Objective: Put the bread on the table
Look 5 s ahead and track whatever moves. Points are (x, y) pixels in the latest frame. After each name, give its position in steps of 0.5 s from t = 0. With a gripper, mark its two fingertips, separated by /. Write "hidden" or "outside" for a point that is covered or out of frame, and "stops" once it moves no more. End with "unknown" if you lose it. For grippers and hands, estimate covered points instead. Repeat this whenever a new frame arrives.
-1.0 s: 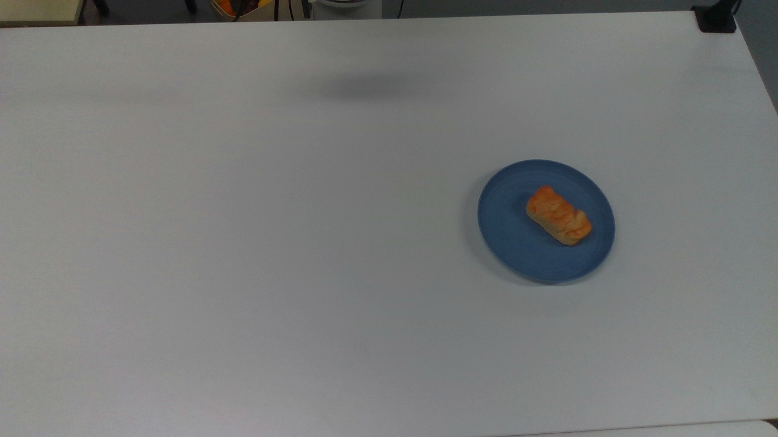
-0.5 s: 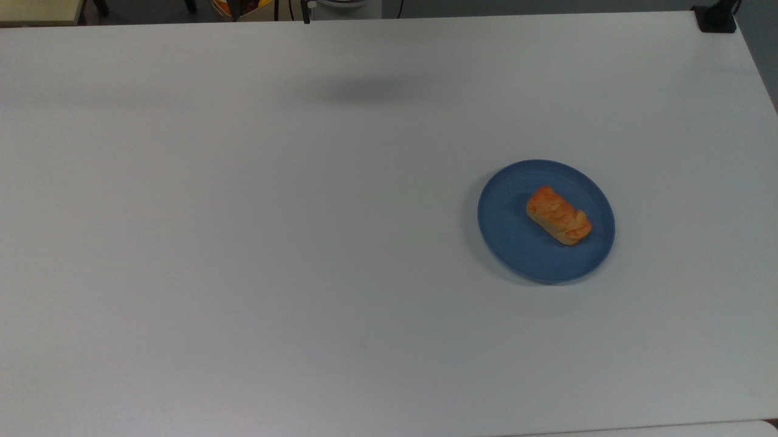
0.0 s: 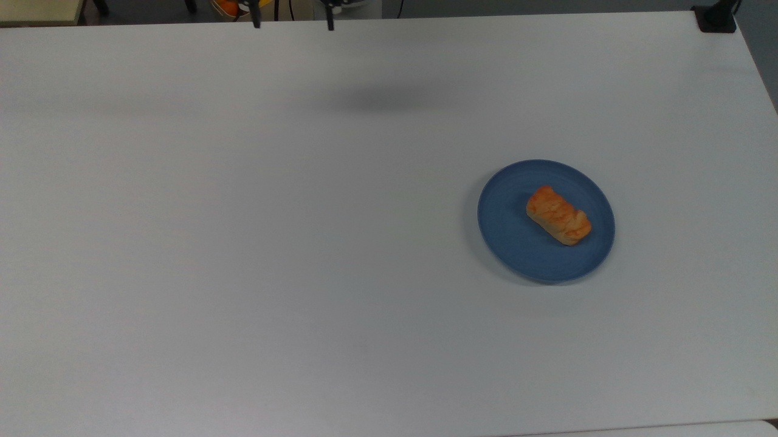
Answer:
golden bread pastry: (559, 215) (559, 215) (559, 215) (559, 215) (559, 215) (559, 216) (557, 218) (561, 219) (566, 208) (545, 156) (510, 123)
gripper: (263, 22)/(330, 25) (371, 80)/(435, 72) (464, 124)/(520, 107) (513, 176)/(562, 156) (536, 207)/(581, 185) (533, 230)/(574, 209) (542, 232)/(574, 215) (560, 226)/(567, 223) (565, 216)/(572, 213) (545, 162)/(553, 160) (506, 128)/(515, 126)

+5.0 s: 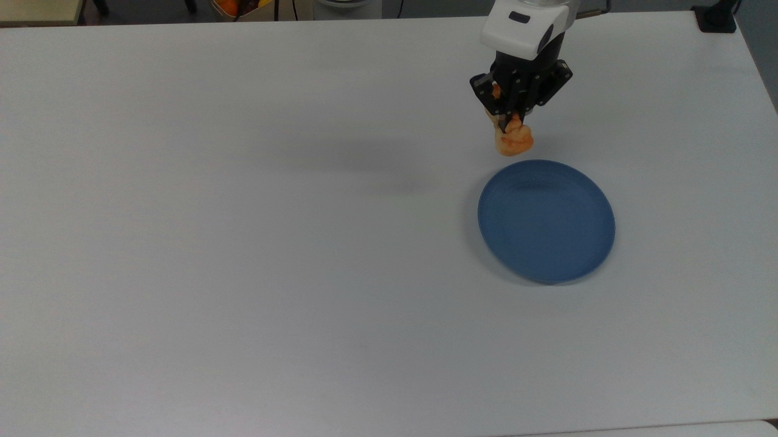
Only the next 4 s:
golden bread pastry: (508, 121) (510, 82) (521, 75) (540, 82) (538, 81) stops
gripper: (505, 127)/(514, 125) (508, 85)/(517, 85) (518, 77)/(526, 77) (538, 87)/(547, 86) (530, 83)/(565, 81) (527, 79)/(572, 77) (523, 78)/(574, 77) (416, 63)/(476, 62) outside

